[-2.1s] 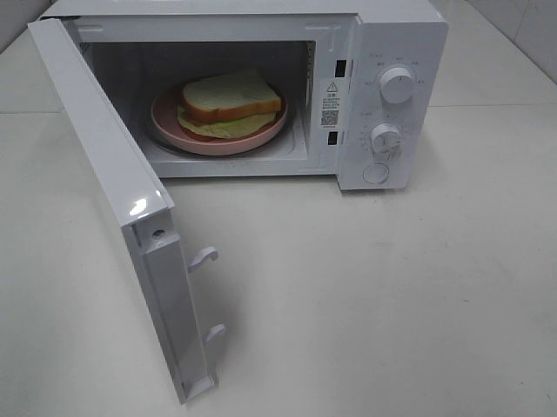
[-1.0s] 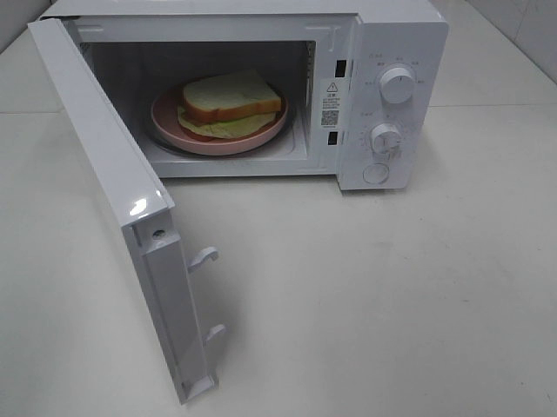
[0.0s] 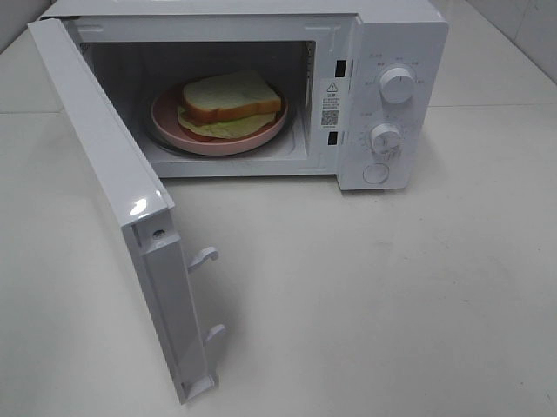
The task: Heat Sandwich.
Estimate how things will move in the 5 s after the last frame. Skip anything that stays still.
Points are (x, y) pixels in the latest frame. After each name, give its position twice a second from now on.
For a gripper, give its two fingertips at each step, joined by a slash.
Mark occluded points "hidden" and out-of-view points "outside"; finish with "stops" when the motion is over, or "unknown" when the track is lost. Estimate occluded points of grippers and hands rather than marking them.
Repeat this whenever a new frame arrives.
white microwave door: (120, 196) (120, 196) (120, 196) (120, 196) (120, 196) (120, 196) (120, 196) (126, 194) (133, 192) (147, 179) (174, 148)
left gripper: outside outside outside outside outside outside outside outside outside (100, 135)/(106, 142) (164, 115)/(170, 122)

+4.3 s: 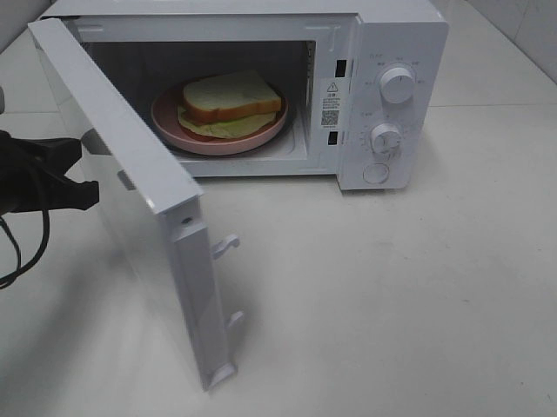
white microwave door: (137, 191) (163, 160) (190, 129) (205, 109) stops
left gripper: (75, 142)/(80, 150) (139, 123)/(145, 130) (203, 104)/(209, 110) (261, 91)/(268, 97) (303, 88)/(310, 93) (322, 86)/(329, 91) (302, 94)/(309, 99) (264, 101)/(272, 105) (195, 105)/(205, 109) (106, 108)/(120, 113) (52, 110)/(70, 115)

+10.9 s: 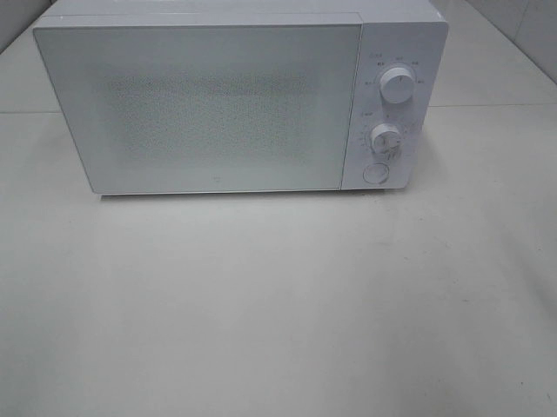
right gripper: outside (508, 92)/(543, 68) (466, 115)/(504, 104) (423, 142)/(470, 141) (397, 162)/(457, 162) (394, 153)/(454, 155) (368, 147)/(427, 147) (360, 141)/(416, 141) (363, 139)/(411, 139) (367, 137)/(405, 137) (371, 136)/(400, 136)

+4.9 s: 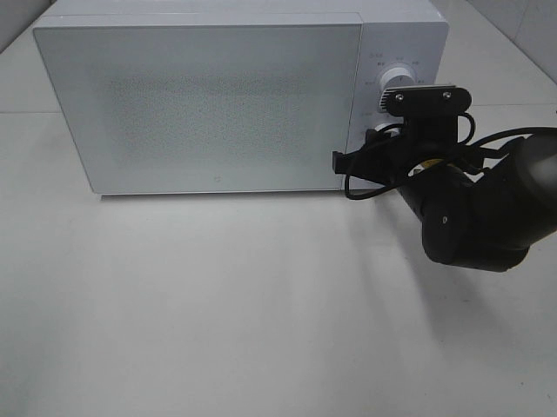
right gripper: (371, 136)/(400, 136) (371, 136)/(400, 136) (373, 130)/(398, 145) (380, 126)/(392, 152) (385, 124)/(387, 154) (388, 124)/(384, 154) (390, 123)/(381, 154) (392, 120)/(381, 158) (392, 113)/(382, 164) (392, 107)/(383, 171) (368, 148)/(390, 207)

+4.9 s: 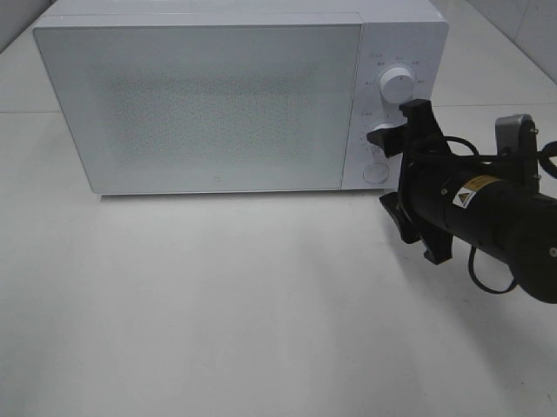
right gripper: (372, 137)/(385, 201) (361, 188)/(393, 213) (361, 236)/(376, 195) (455, 237)/(472, 193) (531, 232)/(555, 215) outside outside outside outside outside outside

